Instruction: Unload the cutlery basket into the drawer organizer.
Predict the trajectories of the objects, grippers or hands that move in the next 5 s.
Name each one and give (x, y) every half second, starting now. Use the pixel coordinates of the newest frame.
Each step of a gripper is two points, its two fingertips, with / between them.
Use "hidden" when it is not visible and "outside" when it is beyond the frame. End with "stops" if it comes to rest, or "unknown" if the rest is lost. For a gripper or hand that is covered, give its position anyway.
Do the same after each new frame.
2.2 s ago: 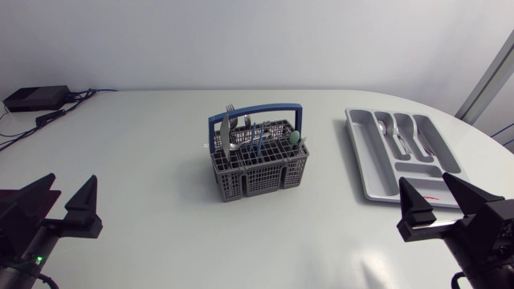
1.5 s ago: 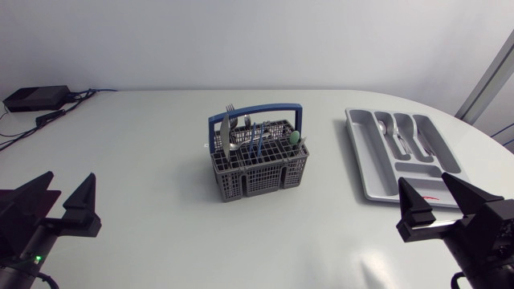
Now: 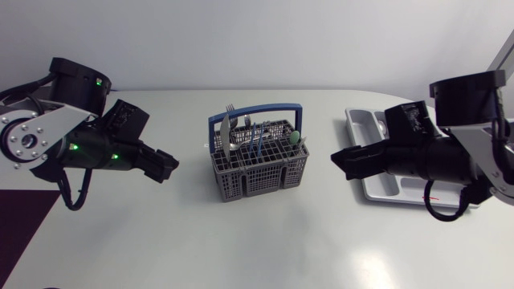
gray cutlery basket with blue handle: (259, 157) (253, 157) (247, 157) stops
white plastic spoon: (297, 157) (293, 159) (289, 161) stops
metal table knife: (227, 149) (219, 150) (211, 150) (208, 151) stops
robot's left gripper: (155, 158)/(181, 172) (171, 156)/(194, 169) (180, 157)/(202, 170) (176, 155)/(199, 168) (162, 149)/(186, 165) (165, 145)/(189, 163) (163, 146)/(188, 164) stops
robot's right gripper: (330, 159)/(362, 152) (314, 154)/(342, 151) (295, 157)/(324, 151) (290, 155)/(320, 147) (313, 154)/(345, 148) (309, 150)/(342, 142) (292, 153)/(327, 152) (291, 150)/(327, 157) (292, 144)/(312, 150) (290, 147)/(299, 151) (289, 143)/(294, 146)

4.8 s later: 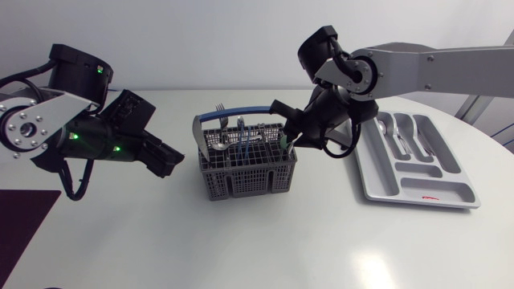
white plastic spoon: (288, 161) (288, 161) (288, 161) (291, 146) (295, 132) (348, 152) (402, 173) (429, 181) (429, 189) (427, 193) (427, 193)
robot's right gripper: (288, 142)/(295, 146) (292, 144)/(294, 145) (291, 145)/(291, 145) (293, 132)/(293, 132) (300, 114)/(300, 114) (343, 105)/(343, 105) (399, 161)/(399, 161) (423, 171)/(423, 171) (425, 177)/(428, 177) (402, 167)/(437, 169) (331, 146)/(357, 151)

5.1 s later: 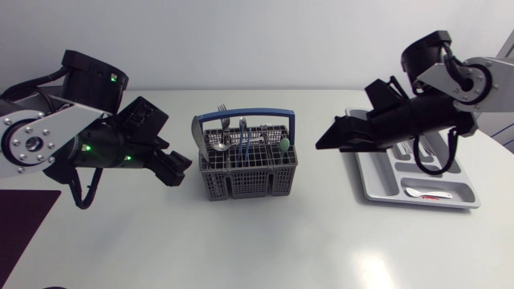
robot's left gripper: (169, 151)/(193, 172) (169, 151)/(194, 172) (176, 155)/(200, 178) (185, 162)/(208, 186) (198, 169)/(219, 196) (198, 168)/(220, 194) (204, 164)/(226, 191) (240, 147)/(262, 174) (266, 137)/(286, 158) (272, 140)/(287, 152) (276, 150)/(285, 158)
robot's right gripper: (314, 148)/(340, 152) (279, 141)/(301, 141) (277, 144)/(291, 139) (277, 148)/(283, 145) (281, 150)/(283, 149) (284, 141)/(289, 139) (284, 148)/(299, 144) (305, 143)/(322, 141) (333, 158)/(350, 157) (337, 161)/(354, 161) (341, 165)/(357, 165)

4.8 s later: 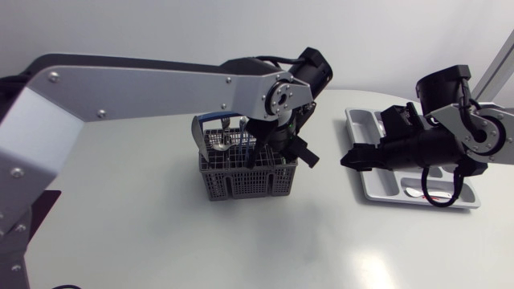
green plastic spoon: (284, 157) (284, 157) (284, 157) (285, 155) (284, 148) (287, 151) (290, 160) (292, 159) (293, 159) (296, 162) (310, 176)
robot's left gripper: (277, 148)/(287, 156) (276, 146)/(283, 152) (280, 148)/(281, 149) (282, 142)/(283, 143) (277, 127)/(279, 128) (278, 114)/(280, 114) (275, 146)/(277, 146) (279, 145)/(281, 145) (280, 144)/(281, 144) (279, 146)/(281, 147) (266, 121)/(291, 131)
robot's right gripper: (340, 164)/(357, 164) (340, 165)/(356, 165) (341, 164)/(357, 164) (338, 164)/(354, 164) (335, 164)/(350, 163) (325, 159)/(342, 144) (295, 174)/(311, 153) (282, 175)/(293, 160) (284, 166)/(290, 159) (288, 163)/(290, 161) (283, 179)/(285, 177)

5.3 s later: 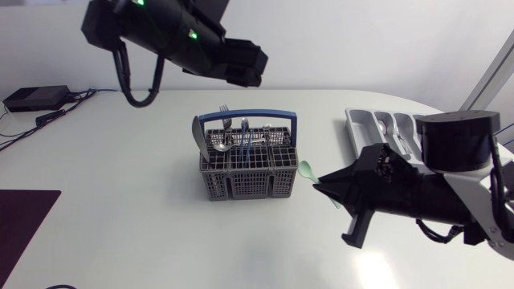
green plastic spoon: (319, 184) (374, 189) (431, 178) (438, 184) (430, 190) (428, 193) hidden hidden hidden hidden hidden
robot's left gripper: (233, 84)/(263, 91) (187, 98)/(214, 104) (174, 124)/(200, 132) (178, 129)/(202, 139) (180, 136)/(204, 150) (188, 139)/(209, 155) (188, 130)/(204, 151) (192, 134)/(203, 158) (187, 139)/(197, 163) (202, 151)/(208, 166) (211, 163)/(212, 168)
robot's right gripper: (313, 187)/(315, 184) (366, 194)/(367, 192) (424, 184)/(424, 182) (433, 188)/(432, 186) (425, 198)/(423, 187) (416, 196)/(412, 170) (383, 221)/(374, 184) (348, 234)/(340, 195) (341, 238)/(334, 200) (326, 238)/(320, 199) (324, 237)/(319, 197)

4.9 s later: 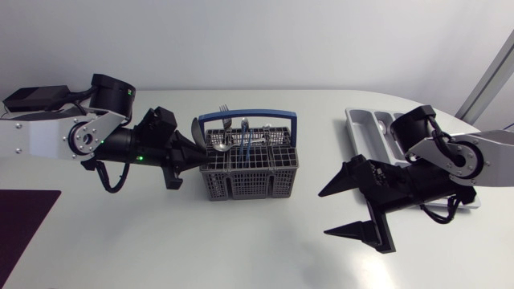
metal table knife: (205, 151) (208, 152) (206, 146) (199, 123) (196, 113) (197, 122) (192, 123) (191, 130) (190, 127) (192, 120) (195, 115)
robot's left gripper: (210, 161)/(212, 167) (214, 164)/(215, 166) (212, 162)/(213, 164) (207, 134)/(207, 136) (204, 127)/(205, 129) (205, 134)/(206, 135) (200, 138)/(201, 139) (200, 146)/(201, 147) (199, 142)/(200, 143) (195, 125)/(197, 127) (209, 135)/(211, 136)
robot's right gripper: (324, 236)/(319, 197) (324, 236)/(318, 197) (321, 241)/(316, 201) (318, 238)/(314, 194) (311, 232)/(310, 188) (307, 228)/(308, 184) (265, 221)/(274, 182) (229, 197)/(247, 165) (222, 198)/(242, 167) (221, 199)/(241, 169) (233, 189)/(252, 154)

